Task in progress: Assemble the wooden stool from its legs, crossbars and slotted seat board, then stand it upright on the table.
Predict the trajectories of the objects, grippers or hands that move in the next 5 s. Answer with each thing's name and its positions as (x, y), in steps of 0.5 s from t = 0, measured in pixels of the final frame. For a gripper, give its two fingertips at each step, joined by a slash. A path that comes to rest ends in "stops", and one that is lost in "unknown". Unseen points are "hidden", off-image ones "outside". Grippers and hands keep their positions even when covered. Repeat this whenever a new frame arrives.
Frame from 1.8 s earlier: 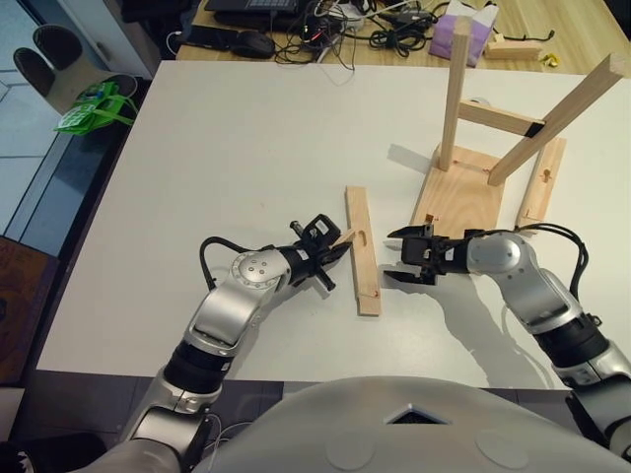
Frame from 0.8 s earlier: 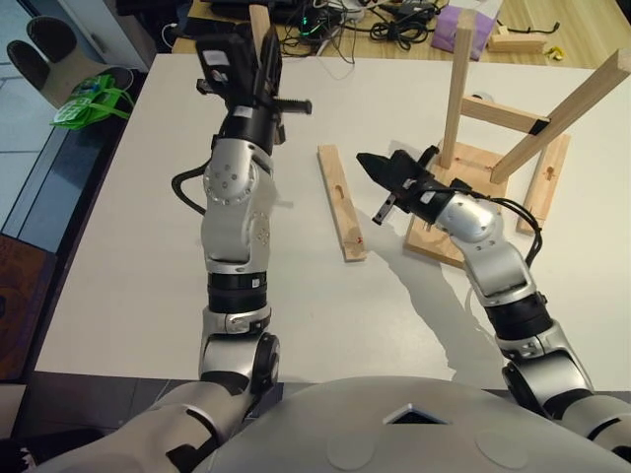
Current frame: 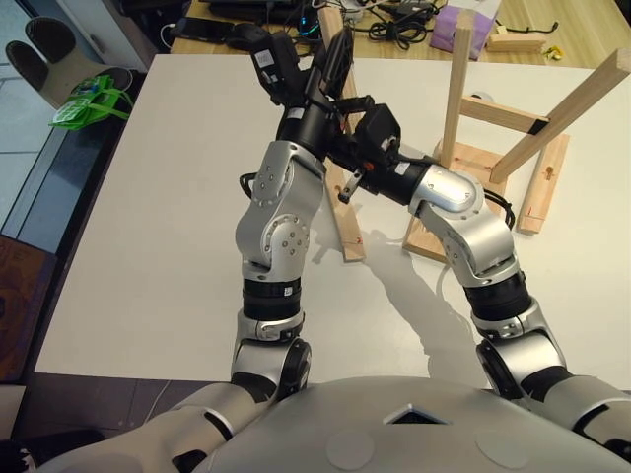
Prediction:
short wooden crossbar: (342, 75) (304, 94) (294, 131) (304, 133) (312, 131) (319, 133) (328, 151) (336, 168) (341, 166) stops
left gripper: (330, 30)/(349, 26) (285, 61)/(301, 56) (278, 102)/(291, 98) (289, 106)/(303, 102) (298, 103)/(312, 100) (307, 107)/(320, 103) (321, 128)/(335, 126) (335, 149)/(349, 149) (341, 146)/(355, 147) (347, 143)/(361, 145) (336, 156)/(364, 161)
right gripper: (317, 144)/(321, 136) (366, 183)/(368, 179) (373, 227)/(374, 224) (357, 223)/(358, 220) (363, 203)/(365, 200) (378, 190)/(380, 185) (402, 201)/(405, 196) (426, 213)/(429, 208) (371, 155)/(374, 149) (315, 97)/(319, 91) (312, 56)/(317, 53)

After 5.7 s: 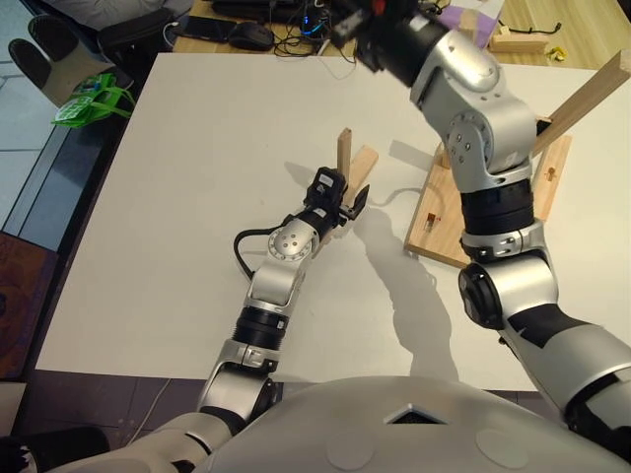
short wooden crossbar: (343, 161) (348, 159) (345, 159) (350, 160) (358, 162) (361, 161) (370, 157) (378, 154) (379, 125) (372, 110) (360, 118)
slotted wooden leg: (340, 198) (341, 197) (341, 197) (343, 198) (351, 200) (355, 199) (361, 196) (364, 194) (351, 165) (335, 149) (324, 155)
left gripper: (321, 173)/(369, 184) (321, 169)/(377, 186) (261, 195)/(311, 216) (293, 205)/(334, 233) (333, 230)/(373, 258) (350, 215)/(392, 240) (350, 199)/(392, 223) (324, 173)/(369, 192) (247, 121)/(325, 126) (220, 102)/(305, 93) (244, 114)/(305, 96)
right gripper: (308, 0)/(314, 0) (317, 102)/(321, 97) (483, 105)/(489, 100) (479, 129)/(484, 124) (441, 146)/(449, 139) (376, 162)/(403, 145) (355, 156)/(387, 141) (363, 141)/(382, 135) (362, 102)/(372, 98) (350, 85)/(359, 79) (336, 95)/(344, 89)

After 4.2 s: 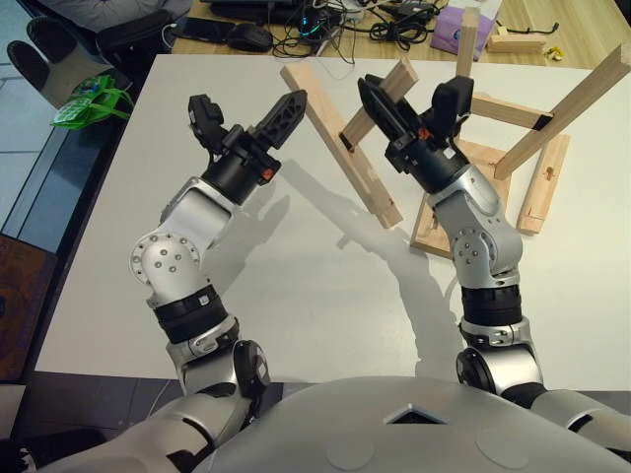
short wooden crossbar: (379, 105) (367, 113) (364, 119) (344, 92) (353, 93) (376, 98) (412, 102) (431, 144) (436, 154) (445, 167) (458, 178)
slotted wooden leg: (341, 145) (330, 151) (325, 152) (298, 117) (303, 117) (322, 121) (356, 109) (381, 114) (390, 113) (402, 127) (416, 137)
wooden seat board with two legs and crossbar: (494, 157) (494, 157) (494, 157) (494, 157) (491, 157) (485, 155) (471, 149) (471, 149) (471, 149) (480, 154) (490, 158)
left gripper: (205, 96)/(305, 92) (229, 107)/(305, 94) (256, 107)/(310, 91) (239, 73)/(278, 55) (250, 73)/(281, 57) (277, 75)/(302, 63) (323, 61)/(347, 52) (364, 70)/(394, 68) (378, 73)/(409, 73) (391, 90)/(421, 91) (409, 102)/(436, 105)
right gripper: (359, 79)/(368, 74) (345, 89)/(353, 83) (333, 99)/(343, 92) (381, 172)/(405, 149) (441, 223)/(455, 207) (480, 251)/(481, 247) (445, 237)/(446, 234) (456, 257)/(457, 253) stops

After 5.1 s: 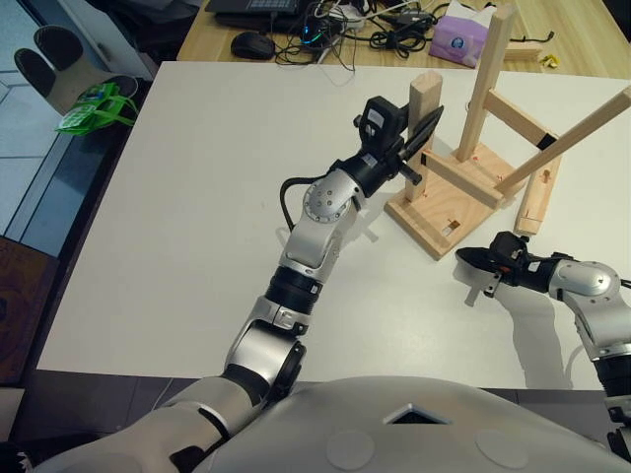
short wooden crossbar: (461, 179) (437, 166) stops
slotted wooden leg: (420, 136) (396, 125) (392, 127) stops
slotted wooden leg: (542, 184) (542, 184) (542, 184) (542, 184) (541, 185) (543, 186) (533, 151) (512, 92) (491, 33) hidden hidden
wooden seat board with two legs and crossbar: (492, 158) (483, 152) (483, 152) (483, 152) (483, 152) (483, 152) (482, 150) (479, 148) stops
left gripper: (415, 102)/(443, 105) (380, 111)/(408, 117) (306, 0)/(368, 15) (189, 79)/(233, 70) (150, 103)/(186, 86) (215, 120)/(249, 113) (272, 108)/(315, 107) (301, 63)/(358, 63) (329, 18)/(402, 18) (330, 0)/(399, 0) (314, 0)/(366, 0)
right gripper: (456, 254)/(456, 250) (456, 251)/(456, 247) (481, 249)/(484, 243) (497, 227)/(529, 216) (507, 203)/(553, 197) (523, 196)/(556, 199) (517, 163)/(549, 163) (492, 104)/(538, 95) (467, 45)/(527, 27) (454, 33)/(516, 0) (449, 51)/(505, 0)

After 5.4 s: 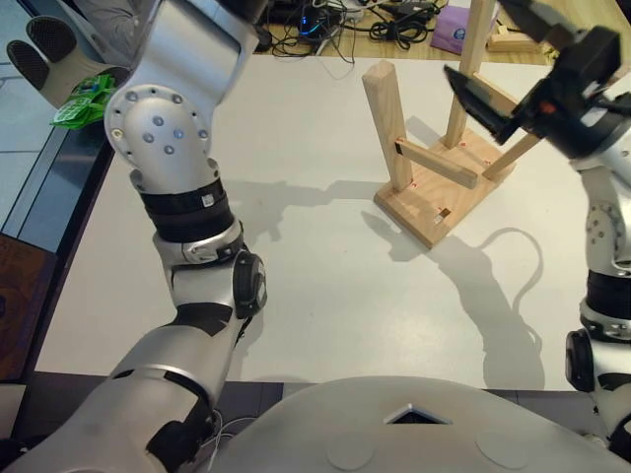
short wooden crossbar: (436, 164) (436, 164) (436, 164) (436, 164) (436, 164) (436, 164) (467, 173) (507, 185) (524, 191) (509, 186) (482, 182)
slotted wooden leg: (388, 125) (388, 125) (388, 125) (388, 125) (388, 125) (388, 125) (415, 143) (448, 165) (463, 175) (450, 164) (428, 147)
slotted wooden leg: hidden (412, 21) (454, 44) (450, 30) hidden hidden hidden hidden hidden hidden hidden
wooden seat board with two legs and crossbar: (476, 144) (476, 144) (476, 144) (476, 144) (476, 144) (476, 144) (487, 145) (500, 146) (505, 147) (502, 147) (499, 154)
left gripper: (301, 0)/(340, 0) (367, 44)/(393, 64) (406, 99)/(421, 144) (413, 37)/(432, 96) (193, 3)/(268, 19) (315, 148)/(343, 155) (395, 183)/(412, 204) (435, 180)/(458, 217) (448, 188)/(469, 220) (435, 200)/(446, 215) (399, 203)/(405, 208)
right gripper: (445, 66)/(496, 0) (459, 31)/(513, 10) (432, 37)/(463, 22) (461, 11)/(492, 6) outside outside outside outside outside outside outside

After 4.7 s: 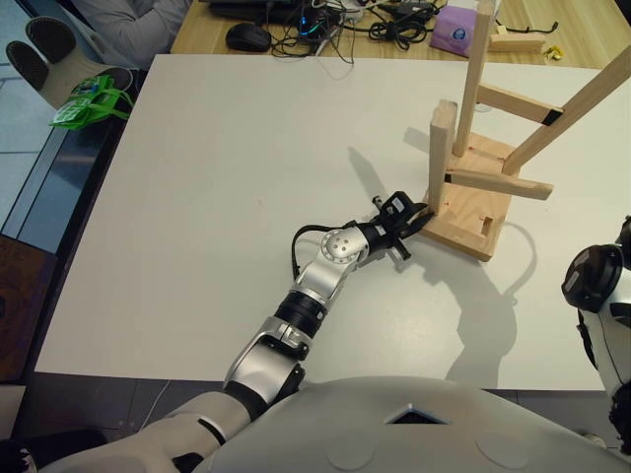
short wooden crossbar: (499, 183) (470, 181) (470, 181) (469, 184) (437, 177) (406, 169) (390, 165) (374, 162) stops
slotted wooden leg: (440, 156) (420, 142) (421, 140) (423, 140) (387, 138) (355, 150) (342, 174) (329, 197) stops
slotted wooden leg: hidden hidden hidden hidden hidden hidden hidden hidden (503, 5) (471, 105) (440, 115)
wooden seat board with two legs and crossbar: (501, 148) (498, 158) (498, 158) (497, 157) (464, 142) (408, 136) (351, 140) (294, 144) stops
left gripper: (427, 204)/(434, 213) (380, 202)/(385, 204) (404, 189)/(416, 204) (418, 185)/(431, 199) (392, 183)/(403, 189) (359, 188)/(376, 195) (338, 198)/(364, 211) (317, 209)/(352, 228) (314, 206)/(356, 227) stops
right gripper: outside outside outside outside outside outside outside outside (552, 0)/(582, 0) (493, 66)/(513, 68) (450, 77)/(470, 78)

